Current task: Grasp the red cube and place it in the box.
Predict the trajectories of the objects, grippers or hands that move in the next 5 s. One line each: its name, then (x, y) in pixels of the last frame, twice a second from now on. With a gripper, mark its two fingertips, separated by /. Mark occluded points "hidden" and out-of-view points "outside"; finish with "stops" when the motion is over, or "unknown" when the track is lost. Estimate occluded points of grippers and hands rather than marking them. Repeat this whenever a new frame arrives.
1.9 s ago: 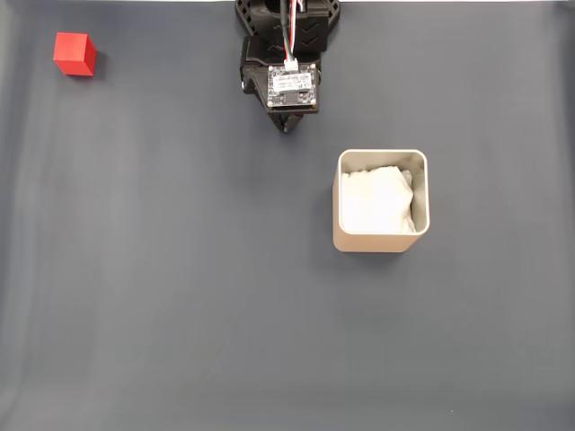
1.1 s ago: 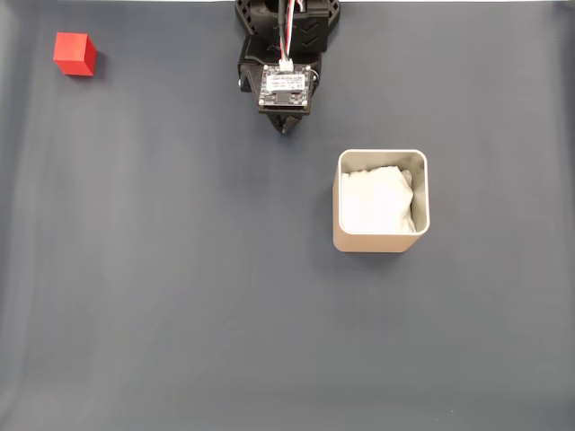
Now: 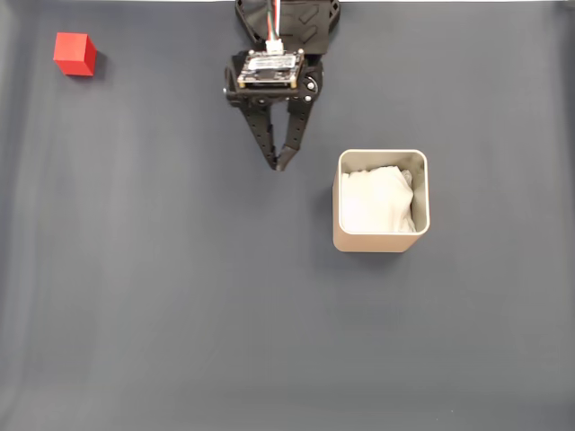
black gripper: (274, 168)/(281, 170) (203, 150)/(209, 154) (145, 115)/(151, 119) (108, 67)/(112, 72) (97, 38)/(99, 47) (93, 27)/(95, 40) (87, 18)/(85, 50) (80, 18)/(77, 65) (72, 17)/(68, 73) (65, 14)/(58, 73) (57, 11)/(48, 73)

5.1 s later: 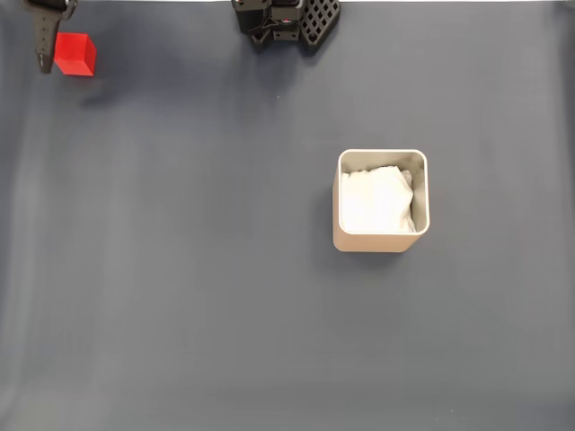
red cube: (75, 54) (75, 54) (75, 54) (75, 54) (75, 54) (75, 54) (75, 54) (74, 51) (85, 54) (83, 68) (117, 123)
black gripper: (56, 11)/(46, 73) (66, 13)/(57, 75) (72, 18)/(64, 80) (75, 23)/(68, 86) (78, 28)/(71, 90) (80, 32)/(74, 94) (76, 33)/(66, 93) (75, 34)/(68, 68) (84, 37)/(81, 72) (81, 50)/(84, 86) (106, 108)/(131, 141)

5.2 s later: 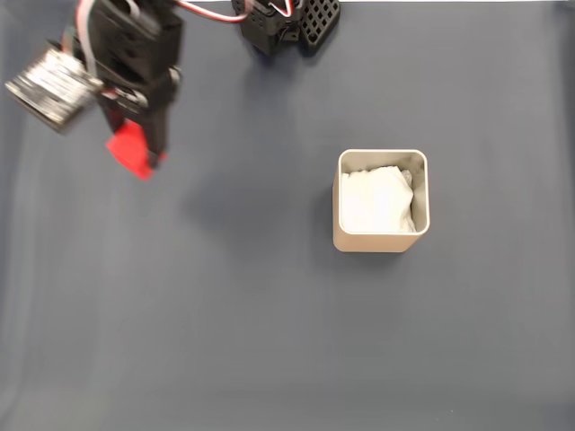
red cube: (136, 149) (230, 161) (325, 174) (359, 174) (378, 172) (374, 179) (375, 187) (378, 194) (381, 201) stops
black gripper: (119, 136)/(155, 166) (212, 155)/(253, 171) (304, 175)/(351, 176) (338, 178)/(385, 172) (357, 176)/(403, 166) (352, 183)/(400, 175) (351, 188)/(413, 173) (353, 191)/(433, 169) (354, 194)/(452, 164) (337, 188)/(404, 168) (316, 179)/(339, 174)

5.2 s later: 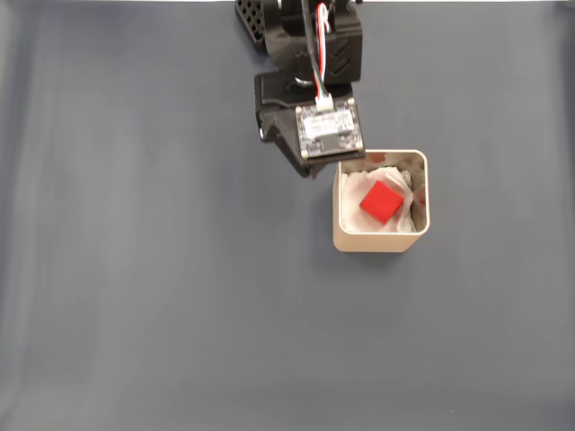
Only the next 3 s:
black gripper: (307, 176)/(314, 177) (294, 150)/(300, 151) (285, 141)/(290, 142) (280, 137)/(285, 139) (281, 134)/(286, 135) stops

